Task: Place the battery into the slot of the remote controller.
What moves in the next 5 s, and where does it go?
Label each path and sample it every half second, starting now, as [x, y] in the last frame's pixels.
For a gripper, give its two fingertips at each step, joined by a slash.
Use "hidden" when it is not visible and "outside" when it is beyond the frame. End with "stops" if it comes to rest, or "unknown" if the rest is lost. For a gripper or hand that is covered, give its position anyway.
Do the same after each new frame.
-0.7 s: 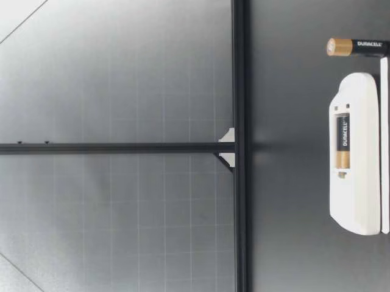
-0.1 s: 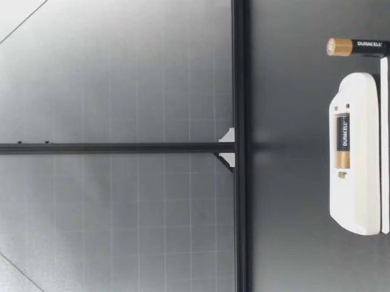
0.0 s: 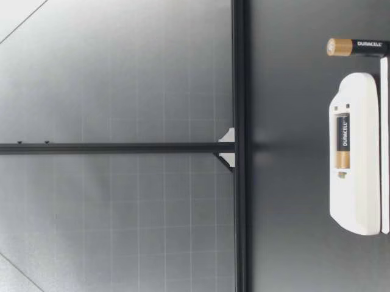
black and copper Duracell battery: [358, 48] [358, 48] [358, 48] [358, 48] [358, 48] [358, 48] [343, 60] [299, 97] [299, 116] [314, 125] [328, 127]
robot's left gripper: outside outside outside outside outside outside outside [200, 272]/[200, 272] [269, 228]/[269, 228] [307, 225]/[307, 225] [323, 219]/[323, 219]
robot's right gripper: outside [124, 20]/[124, 21] [217, 29]/[209, 43] [285, 45]/[263, 58] [319, 44]/[292, 58] [326, 46]/[306, 55] [315, 49]/[306, 53] [245, 92]/[241, 94] [268, 104]/[263, 105] [272, 113]/[267, 114] [289, 118]/[283, 119]

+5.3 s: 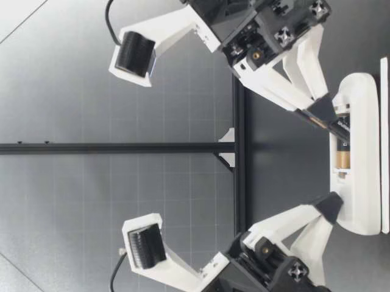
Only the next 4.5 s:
black and copper Duracell battery: [335, 127] [341, 134] [342, 137] [346, 133] [346, 133] [346, 134] [346, 135] [347, 141] stops
robot's left gripper: [322, 218]/[322, 218] [322, 219]/[323, 219] [322, 219]/[322, 219] [323, 221]/[323, 221] [323, 222]/[323, 222] [324, 222]/[324, 222] [324, 223]/[324, 223] [324, 224]/[324, 224] [296, 197]/[296, 197] [313, 159]/[313, 159]
robot's right gripper: [299, 116]/[293, 117] [305, 120]/[298, 120] [306, 126]/[293, 126] [266, 129]/[263, 120] [250, 90]/[258, 85] [287, 97]/[287, 97] [294, 105]/[294, 105] [308, 114]/[308, 114] [256, 96]/[256, 96] [259, 72]/[259, 72]

